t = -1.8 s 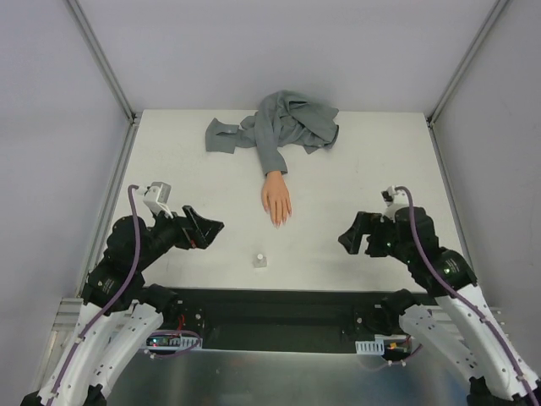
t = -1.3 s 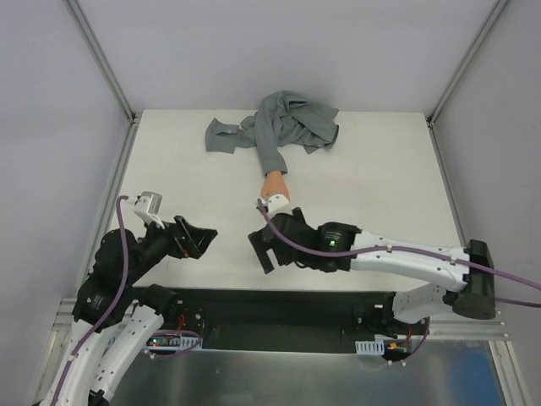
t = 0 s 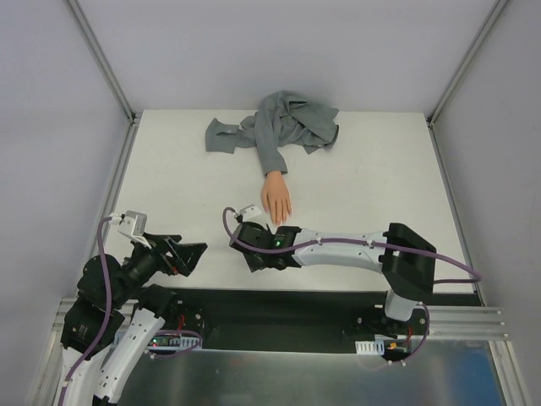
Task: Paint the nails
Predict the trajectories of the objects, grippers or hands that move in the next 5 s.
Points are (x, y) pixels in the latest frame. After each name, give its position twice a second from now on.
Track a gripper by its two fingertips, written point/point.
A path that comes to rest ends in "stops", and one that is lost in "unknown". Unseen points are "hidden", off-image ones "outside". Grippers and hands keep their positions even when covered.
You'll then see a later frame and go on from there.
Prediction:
clear nail polish bottle: hidden hidden hidden hidden (287, 239) (259, 240) (259, 243) (257, 240) (251, 233) (252, 241) (253, 246)
robot's left gripper: (180, 234)/(204, 241) (180, 234)/(204, 240) (207, 222)/(230, 229) (242, 207)/(256, 222) (256, 217)/(262, 228) (264, 237)/(265, 253) (264, 244)/(264, 248) (262, 238)/(262, 242) (257, 229)/(258, 233) (258, 236)/(259, 240) (260, 252)/(260, 256)
robot's right gripper: (253, 260)/(264, 255) (258, 256)/(259, 256) (286, 241)/(288, 240) (303, 228)/(304, 228) (293, 232)/(294, 232) (264, 231)/(265, 230) (265, 236)/(266, 235) (255, 231)/(274, 227) (252, 220)/(266, 218) (251, 225)/(253, 224) (247, 241)/(248, 239)

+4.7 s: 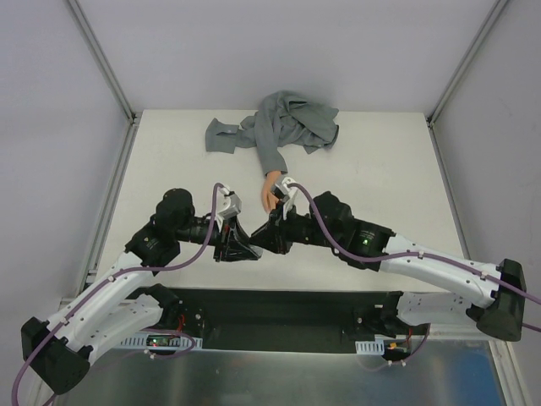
clear nail polish bottle: (254, 251) (252, 242) hidden (239, 227) (242, 230) (250, 256) (248, 236) hidden hidden (250, 248) (248, 243)
robot's left gripper: (260, 250)/(260, 254) (259, 239)/(260, 243) (249, 221)/(251, 224) (249, 222)/(251, 226) (249, 229)/(251, 232) (255, 259)/(255, 263) (254, 232)/(256, 236) (249, 223)/(251, 226) (248, 223)/(250, 227) (254, 247)/(255, 250) (255, 252)/(255, 256)
robot's right gripper: (248, 240)/(249, 238) (247, 232)/(260, 223) (244, 220)/(266, 216) (241, 213)/(254, 210) (247, 216)/(247, 216) (245, 247)/(245, 246) (252, 230)/(267, 216) (240, 213)/(259, 205) (238, 215)/(247, 212) (245, 238)/(245, 236) (244, 248)/(246, 241)

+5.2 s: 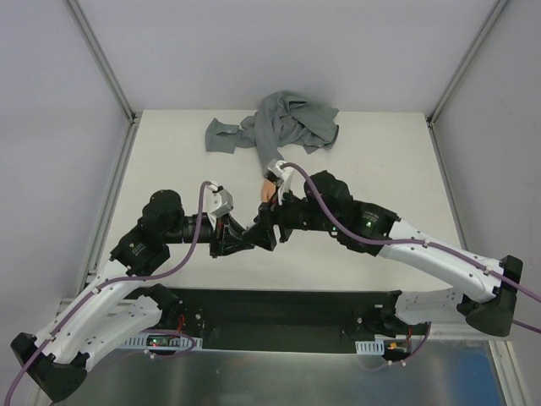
clear nail polish bottle: (247, 241) (236, 218) hidden (245, 257) (240, 238) (238, 228) hidden (247, 247) (242, 242) hidden hidden
robot's left gripper: (254, 238)/(255, 242) (243, 216)/(245, 219) (246, 227)/(248, 231) (250, 264)/(249, 268) (246, 235)/(248, 240) (243, 222)/(245, 226) (243, 222)/(245, 226) (251, 249)/(251, 254) (248, 238)/(249, 243) (247, 230)/(248, 235) (249, 247)/(250, 252)
robot's right gripper: (242, 237)/(253, 222) (233, 201)/(252, 194) (236, 218)/(237, 217) (236, 257)/(236, 254) (230, 235)/(247, 216) (232, 214)/(254, 203) (234, 210)/(237, 209) (239, 243)/(239, 240) (238, 235)/(253, 218) (237, 220)/(256, 211) (238, 238)/(240, 236)

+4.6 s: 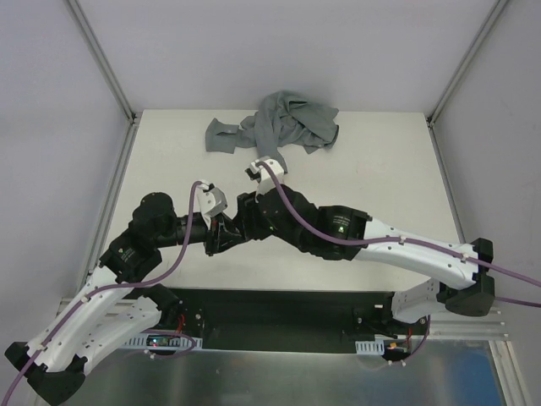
clear nail polish bottle: hidden (246, 262) (244, 247) (242, 237) (240, 237) (245, 253) (242, 242) (241, 236) (242, 247) (240, 238) hidden
white nail polish brush cap: hidden hidden hidden hidden hidden hidden hidden hidden (247, 244) (244, 228) hidden
robot's left gripper: (247, 230)/(249, 234) (250, 257)/(249, 262) (250, 246)/(250, 251) (246, 229)/(248, 233) (247, 240)/(248, 244) (249, 252)/(249, 257) (248, 236)/(249, 240) (246, 231)/(247, 235) (249, 260)/(248, 265) (248, 237)/(249, 241) (245, 226)/(247, 230)
robot's right gripper: (234, 220)/(248, 213) (237, 249)/(238, 246) (237, 236)/(250, 222) (237, 218)/(253, 213) (237, 231)/(239, 229) (238, 246)/(239, 243) (236, 228)/(255, 216) (241, 221)/(242, 220) (238, 256)/(238, 253) (236, 237)/(252, 221) (235, 218)/(251, 211)

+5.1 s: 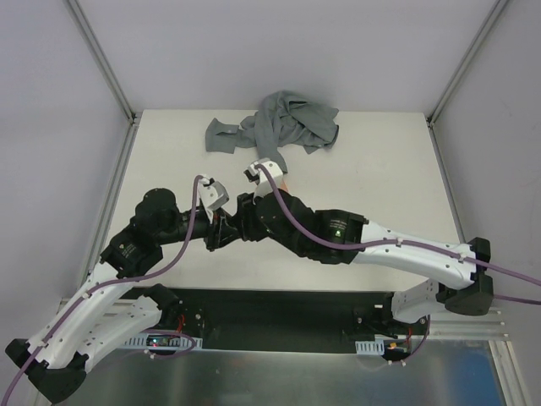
clear nail polish bottle: hidden (249, 255) (244, 247) (247, 241) (246, 241) (244, 237) (242, 234) stops
robot's left gripper: (245, 225)/(247, 229) (252, 253)/(251, 258) (251, 248)/(251, 253) (252, 239)/(253, 243) (253, 239)/(253, 243) (253, 262)/(251, 267) (246, 237)/(247, 242) (243, 228)/(245, 233) stops
robot's right gripper: (233, 218)/(244, 213) (241, 246)/(241, 244) (237, 253)/(246, 231) (244, 228)/(259, 213) (244, 227)/(246, 225) (245, 254)/(245, 251) (243, 240)/(259, 218) (235, 220)/(254, 203) (236, 222)/(241, 217) (238, 219)/(241, 216) (241, 216)/(244, 213)

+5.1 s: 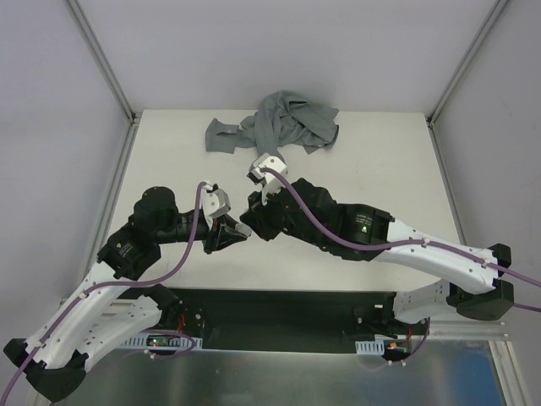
clear nail polish bottle: (243, 230) (243, 230) (243, 230) (240, 222) (236, 213) (233, 204) (233, 201) stops
robot's left gripper: (246, 229)/(247, 233) (246, 229)/(247, 234) (246, 230)/(248, 234) (246, 229)/(247, 234) (239, 221)/(241, 225) (233, 201)/(237, 204) stops
robot's right gripper: (242, 216)/(245, 213) (242, 215)/(245, 212) (241, 213)/(244, 210) (241, 211)/(244, 209) (262, 194)/(266, 193) (279, 210)/(282, 209) (278, 215)/(281, 213) stops

